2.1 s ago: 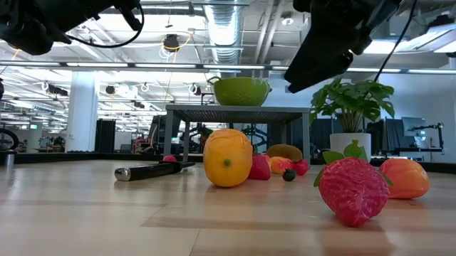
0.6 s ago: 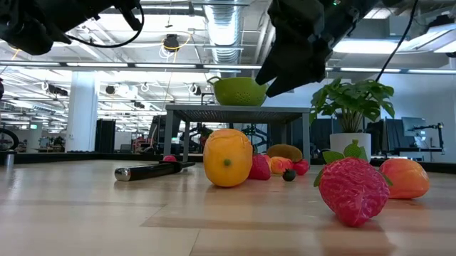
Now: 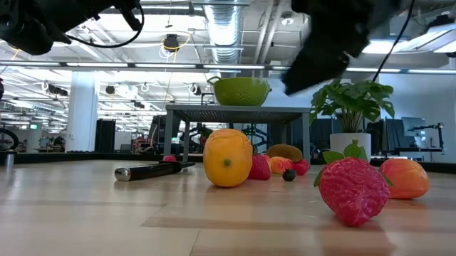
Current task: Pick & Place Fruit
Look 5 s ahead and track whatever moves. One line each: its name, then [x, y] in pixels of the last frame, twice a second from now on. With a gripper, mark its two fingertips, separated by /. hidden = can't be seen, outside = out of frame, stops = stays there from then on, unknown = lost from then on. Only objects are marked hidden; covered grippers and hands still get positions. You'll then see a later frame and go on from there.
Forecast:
small dark berry: [289, 175] [289, 175] [289, 175] hidden [289, 175] [291, 170] [314, 145] [355, 119] [388, 124] hidden hidden
robot's right gripper: [282, 80]/[286, 93] [310, 134]/[315, 135] [292, 169]/[298, 167] [285, 182]/[292, 178] [285, 182]/[288, 181] [288, 183]/[289, 182] [282, 136]/[283, 136] [374, 125]/[375, 125] [386, 130]/[389, 127] [392, 173]/[394, 168] [387, 180]/[390, 176]

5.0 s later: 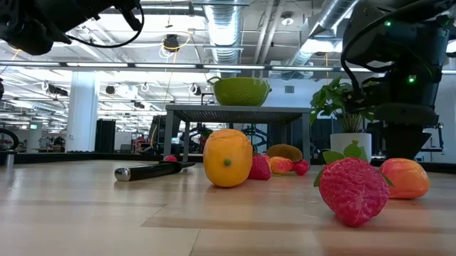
robot's right gripper: [387, 180]/[390, 176] [381, 178]/[382, 176] [378, 177]/[378, 176] [376, 177]/[377, 176] [383, 180]/[386, 176] [405, 184]/[406, 181] [398, 182]/[399, 180] [395, 181]/[395, 180] [373, 171]/[373, 171] [252, 69]/[252, 70] [244, 57]/[245, 58]

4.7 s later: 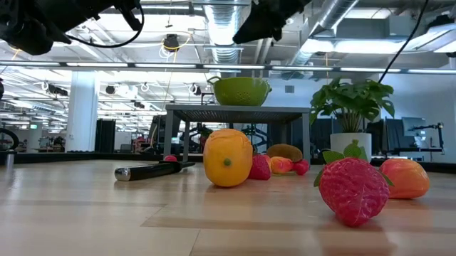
small red berry: [301, 167] [301, 167] [301, 167] [301, 167] [301, 167] [301, 167] [301, 167] [301, 167] [295, 159] [268, 116] [241, 73]
robot's right gripper: [236, 41]/[237, 42] [248, 77]/[250, 78] [253, 86]/[257, 87] [266, 53]/[273, 61] [305, 74]/[304, 81] [303, 135]/[304, 132] [302, 160]/[302, 158] [299, 172]/[299, 170] [298, 173]/[298, 172] [301, 173]/[300, 173] [277, 118]/[273, 125]

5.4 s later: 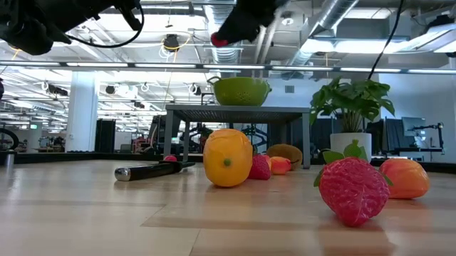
small red berry: [219, 39] [236, 58] [249, 74] hidden hidden hidden hidden hidden hidden hidden hidden
robot's right gripper: [220, 42]/[219, 47] [235, 64]/[238, 66] [245, 75]/[249, 77] [246, 74]/[254, 79] [275, 73]/[279, 79] [301, 117]/[303, 117] [272, 131]/[284, 131] [286, 126]/[300, 119] [280, 115]/[296, 117] [273, 138]/[290, 141] [270, 165]/[287, 165]

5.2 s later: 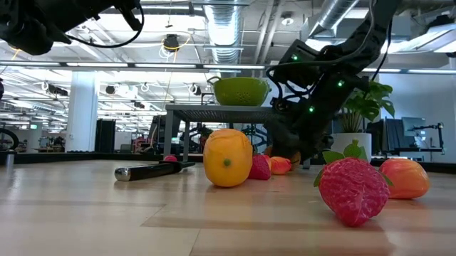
brown kiwi: [283, 156] [282, 156] [281, 156] [256, 137] [209, 55] [232, 50] [252, 69] [253, 71] [254, 75] [254, 79] [254, 79]
robot's right gripper: [270, 169]/[287, 168] [272, 169]/[283, 169] [271, 170]/[282, 169] [246, 149]/[256, 151] [201, 67]/[211, 72] [228, 60]/[239, 64] [245, 76]/[257, 79] [246, 77]/[258, 80] [246, 78]/[261, 81] [247, 28]/[260, 38] [290, 15]/[291, 35]

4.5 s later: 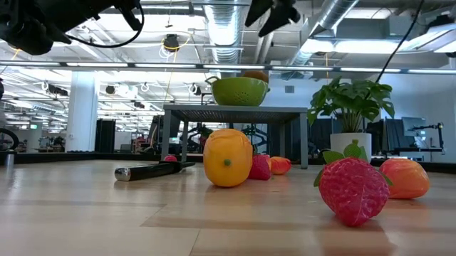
orange-red peach: [403, 178] [403, 178] [403, 178] [403, 178] [403, 178] [403, 178] [408, 179] [382, 137] [257, 11] [242, 27] [243, 59]
robot's right gripper: [247, 28]/[260, 38] [290, 15]/[291, 35] [401, 93]/[367, 101] [400, 140]/[360, 143] [431, 220]/[378, 199] [432, 216]/[380, 196] [417, 211]/[395, 203] [404, 188]/[385, 184] [257, 1]/[247, 15] [211, 25]/[210, 28] [231, 68]/[234, 69]

